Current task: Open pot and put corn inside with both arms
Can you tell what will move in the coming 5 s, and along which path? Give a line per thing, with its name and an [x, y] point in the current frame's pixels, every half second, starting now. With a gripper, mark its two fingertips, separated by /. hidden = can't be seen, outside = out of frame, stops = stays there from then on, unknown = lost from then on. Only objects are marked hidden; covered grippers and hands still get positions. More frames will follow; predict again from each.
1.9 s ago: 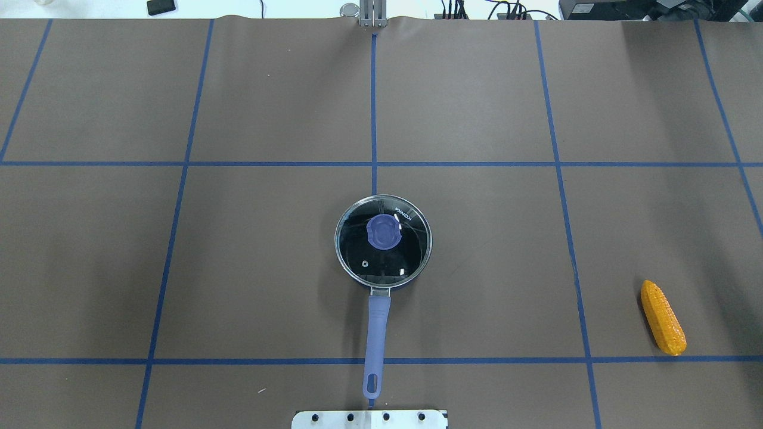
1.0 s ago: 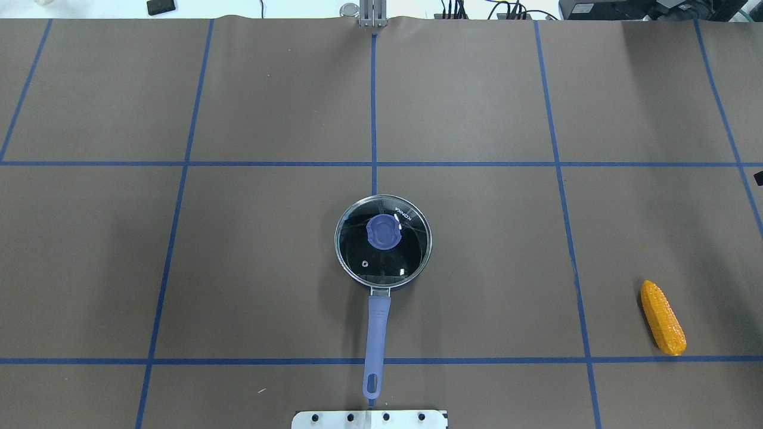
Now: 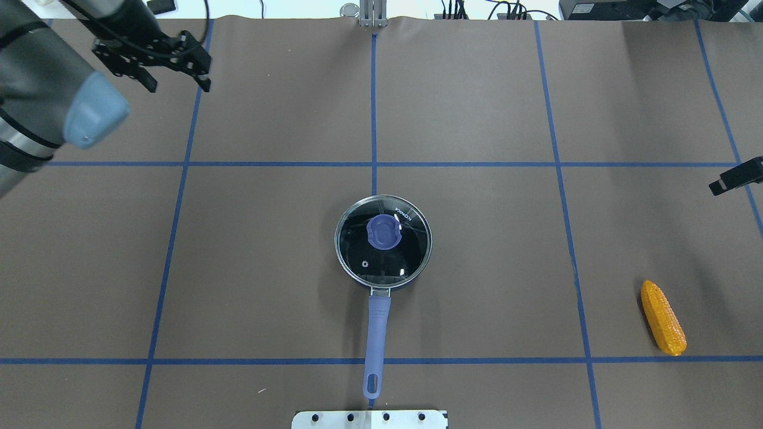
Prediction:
robot's left gripper: [154, 87]/[203, 86] [234, 102]/[284, 103] [288, 119]/[339, 122] [325, 139]/[377, 145] [342, 159]/[393, 168] [345, 165]/[395, 174] [343, 167]/[393, 175] stops
robot's right gripper: [716, 189]/[755, 178] [701, 219]/[739, 206] [683, 261]/[722, 246] [663, 289]/[703, 274] [655, 311]/[693, 293] [649, 339]/[688, 321] [655, 346]/[694, 328] [656, 344]/[692, 327] [661, 344]/[695, 327] [665, 344]/[685, 333] [664, 336]/[683, 326]

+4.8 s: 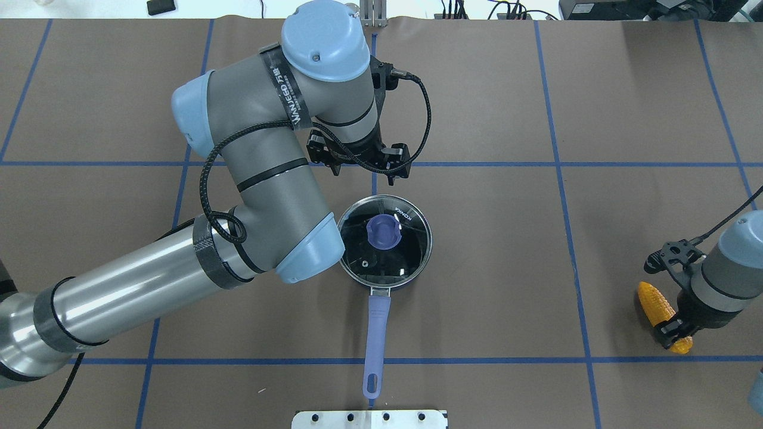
glass lid with blue knob: [383, 241] [383, 241] [383, 241] [383, 241] [383, 241] [383, 241] [383, 241] [384, 241] [381, 241] [374, 234] [359, 210]
yellow corn cob: [664, 317] [660, 294] [656, 271] [653, 257] [651, 253] [651, 253] [649, 252] [647, 251] [636, 242] [611, 226] [563, 201]
robot's left gripper: [340, 170]/[390, 179] [344, 176]/[393, 186] [355, 197]/[404, 209] [358, 211]/[405, 224] [362, 221]/[407, 235] [364, 226]/[407, 238] [364, 230]/[407, 242] [370, 234]/[402, 243] [367, 235]/[400, 245] [356, 225]/[389, 234] [333, 195]/[367, 202]
robot's right gripper: [663, 342]/[682, 332] [671, 322]/[690, 312] [661, 300]/[679, 290] [648, 281]/[667, 272] [647, 279]/[666, 270] [647, 280]/[666, 271] [646, 278]/[665, 269] [645, 278]/[664, 269] [636, 272]/[655, 263] [609, 254]/[627, 244] [539, 226]/[559, 216]

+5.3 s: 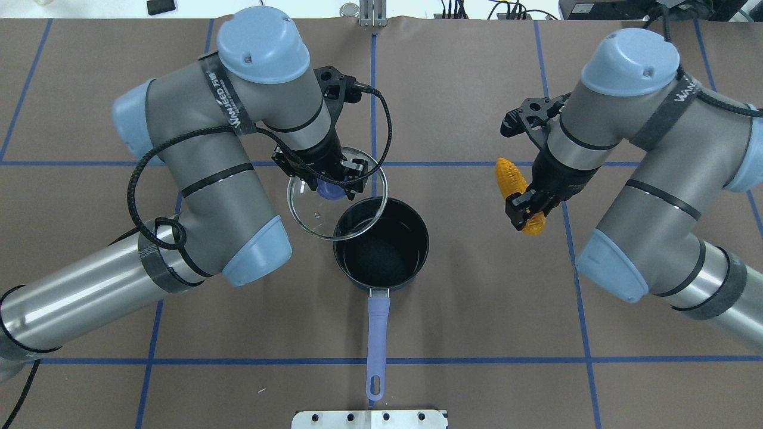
glass lid with blue knob: [337, 193] [288, 176] [229, 164] [183, 157] [160, 158] [123, 169] [103, 184] [105, 192] [109, 197] [114, 200] [120, 202]
yellow corn cob: [520, 195] [444, 200] [400, 209] [395, 230] [371, 258] stops
robot's left gripper: [304, 178]/[336, 187] [264, 165]/[293, 175] [205, 153]/[233, 165] [161, 147]/[187, 159] [141, 147]/[167, 161] [97, 157]/[121, 173] [83, 172]/[105, 188] [84, 180]/[105, 195] [90, 185]/[111, 199] [93, 188]/[114, 202] [97, 189]/[117, 203]
robot's right gripper: [496, 227]/[516, 217] [418, 232]/[441, 225] [393, 237]/[415, 231] [387, 239]/[420, 230] [381, 240]/[427, 227] [381, 235]/[428, 222] [393, 224]/[439, 213] [398, 225]/[444, 213] stops

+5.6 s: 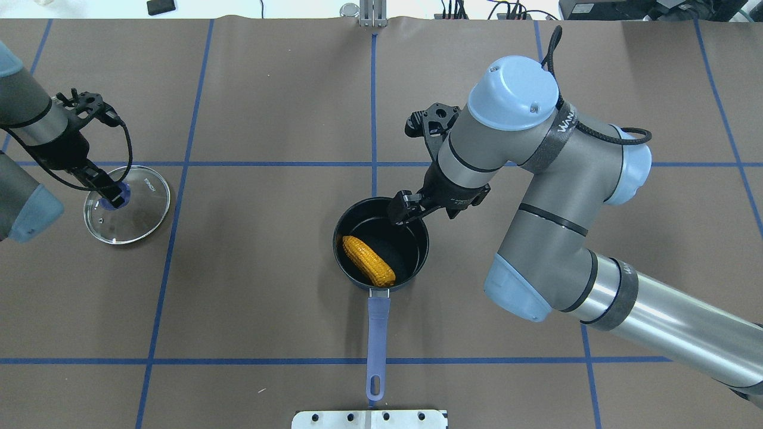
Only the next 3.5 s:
robot's left gripper: [93, 183]/[120, 203] [80, 170]/[109, 191] outside/[10, 157] outside outside outside stops
robot's right gripper: [402, 226]/[447, 215] [408, 212]/[454, 202] [442, 179]/[488, 172] [523, 153]/[568, 143] [618, 115]/[668, 112] [729, 98]/outside outside outside

